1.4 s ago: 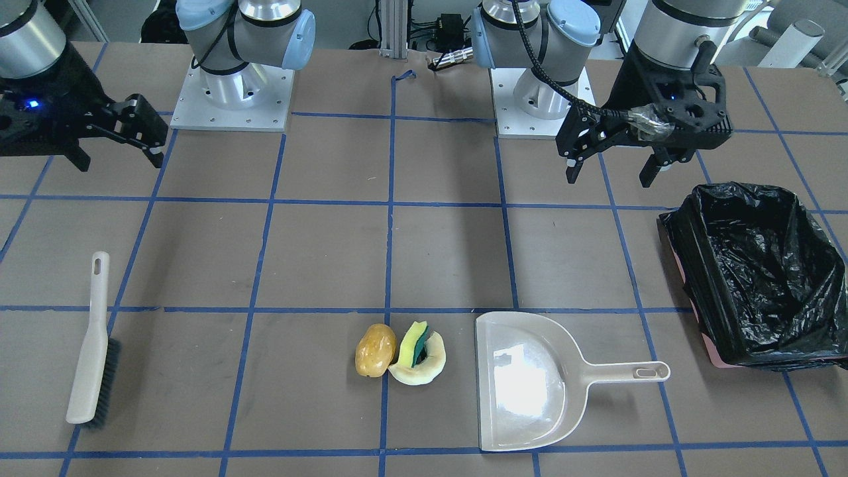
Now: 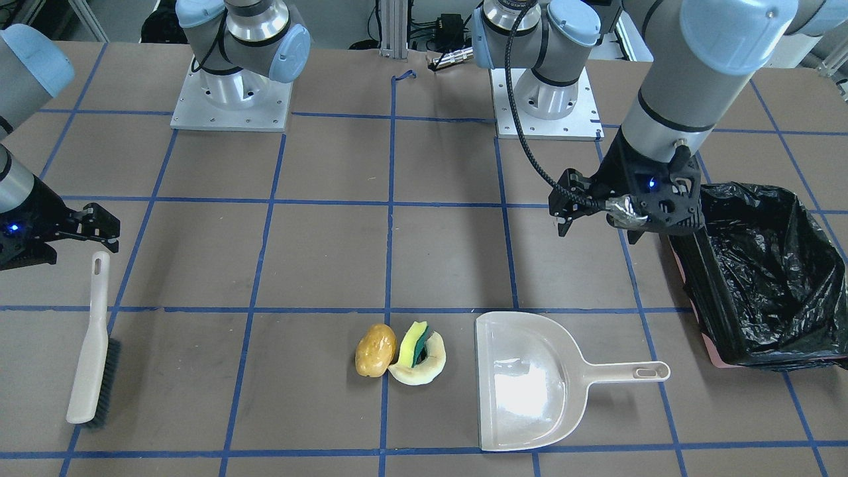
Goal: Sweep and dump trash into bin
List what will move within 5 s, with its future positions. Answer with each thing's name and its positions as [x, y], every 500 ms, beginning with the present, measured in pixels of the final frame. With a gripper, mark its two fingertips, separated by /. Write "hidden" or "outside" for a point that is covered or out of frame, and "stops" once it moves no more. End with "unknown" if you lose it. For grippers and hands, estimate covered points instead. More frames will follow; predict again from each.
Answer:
white hand brush: [93, 351] [93, 351] [93, 351] [93, 351] [93, 351] [95, 349] [99, 347] [111, 347] [141, 352] [227, 337] [299, 322]
robot's left gripper: [625, 242]/[561, 234] [629, 309]/[572, 280] [650, 362]/[613, 313] [639, 395]/[620, 342] [636, 396]/[619, 344] [629, 393]/[616, 349] [624, 385]/[618, 367] stops
robot's right gripper: [116, 249]/[58, 260] [119, 265]/[64, 276] [117, 277]/[65, 286] [121, 280]/[74, 287] [118, 281]/[80, 287] [119, 283]/[86, 288] [112, 285]/[96, 288] [112, 281]/[97, 283] [158, 282]/[142, 283] [262, 274]/[247, 273] [327, 257]/[313, 255]

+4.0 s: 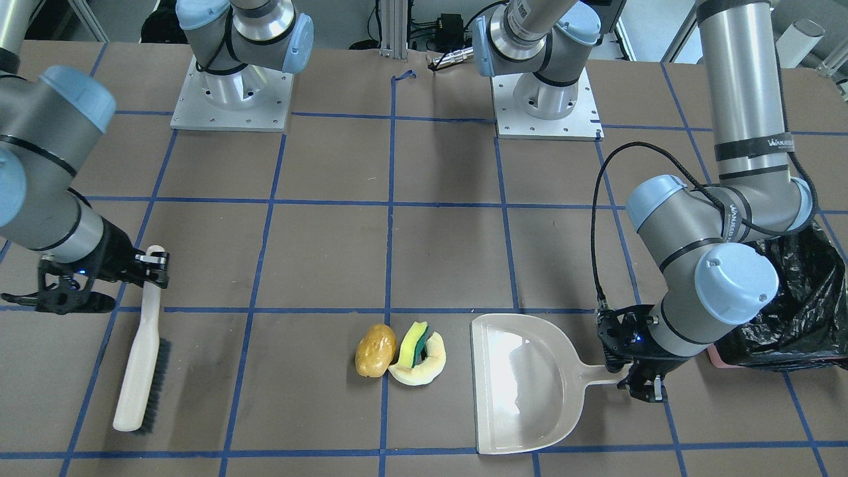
white hand brush: [143, 352] [232, 337] [301, 321] [328, 308] [357, 311] [404, 325] [443, 334] [467, 333] [491, 333] [465, 339] [413, 348]
orange-brown potato: [375, 350] [375, 350] [375, 350] [375, 350] [383, 353] [427, 367] [466, 379] [490, 387] [514, 396] [525, 400] [530, 403]
yellow-green sponge: [415, 344] [415, 344] [415, 344] [415, 344] [419, 347] [457, 351] [490, 355] [508, 357] [525, 358] [534, 361] [538, 363]
pale curved peel: [423, 364] [423, 364] [423, 364] [423, 364] [426, 366] [467, 367] [502, 368] [520, 367] [539, 366] [547, 367] [550, 370]
robot's right gripper: [163, 282]/[148, 283] [267, 273]/[253, 272] [328, 257]/[315, 254] [356, 248]/[342, 245] [381, 250]/[368, 247] [429, 266]/[416, 263] [475, 270]/[461, 267] [515, 262]/[501, 259] [527, 261]/[513, 259] [504, 277]/[490, 274] [442, 276]/[427, 273]

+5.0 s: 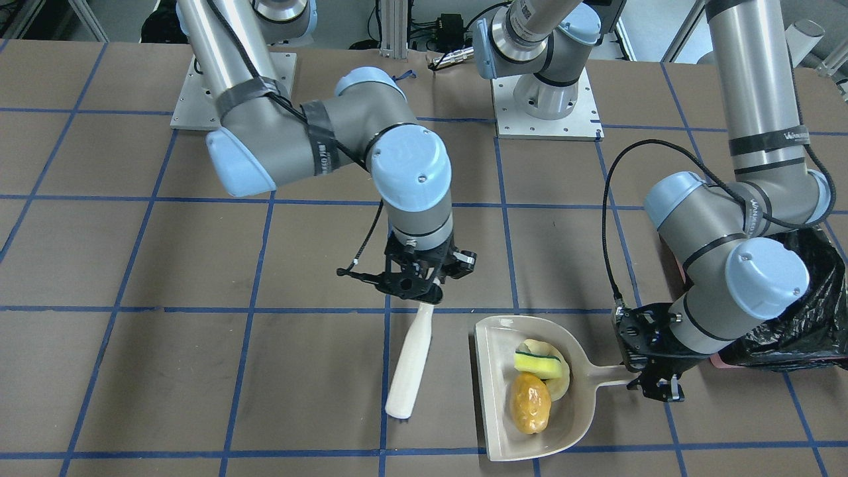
white hand brush: [413, 348] [295, 339] [176, 329] [124, 337] [95, 349] [91, 356] [94, 355] stops
white dustpan: [543, 384] [615, 328] [688, 272] [764, 231] [833, 197] [840, 182] [819, 214] [798, 246] [763, 284] [661, 331] [574, 369]
orange-brown potato: [530, 403] [610, 350] [690, 297] [773, 251] [841, 220] [792, 277] hidden hidden hidden hidden hidden
yellow-green sponge: [538, 363] [613, 308] [688, 253] [769, 215] [839, 190] [804, 237] hidden hidden hidden hidden [731, 269]
pale curved peel: [550, 370] [617, 309] [683, 249] [764, 206] [839, 175] [827, 215] hidden hidden hidden hidden hidden
robot's left gripper: [629, 388]/[623, 369] [668, 359]/[660, 339] [773, 280]/[763, 261] outside outside outside outside outside outside [767, 335]/[757, 313] [668, 373]/[662, 352]
robot's right gripper: [442, 276]/[427, 273] [305, 260]/[289, 258] [198, 256]/[182, 255] [137, 265]/[121, 265] [121, 282]/[105, 282] [117, 290]/[102, 290] [118, 294]/[103, 293] [123, 294]/[96, 294] [103, 271]/[43, 269] [60, 176]/outside [116, 153]/[39, 149]

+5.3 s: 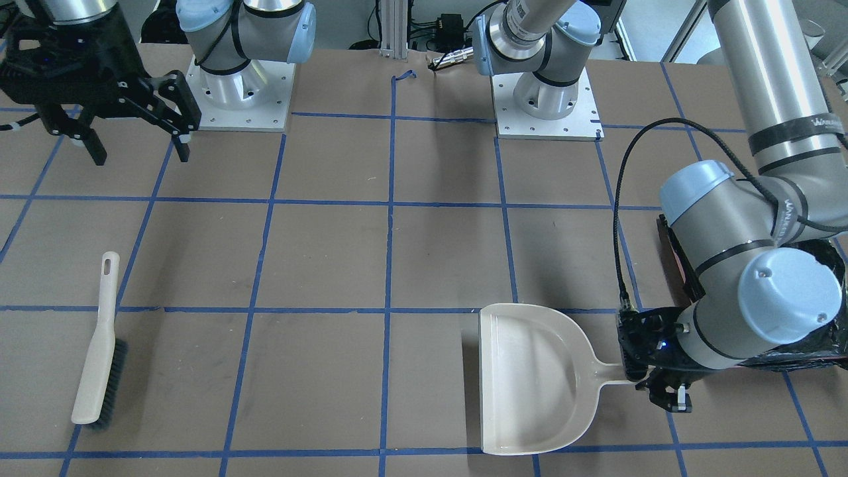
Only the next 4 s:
robot's left gripper: [639, 387]/[635, 366] [621, 393]/[618, 374] [623, 392]/[620, 372] [622, 397]/[616, 363] [643, 380]/[625, 329] [664, 292]/[620, 246] [678, 216]/[613, 187] [651, 197]/[584, 188] [626, 191]/[560, 187]
robot's right gripper: [186, 160]/[109, 162] [227, 170]/[157, 174] [231, 163]/[162, 166] [231, 158]/[162, 161] stops

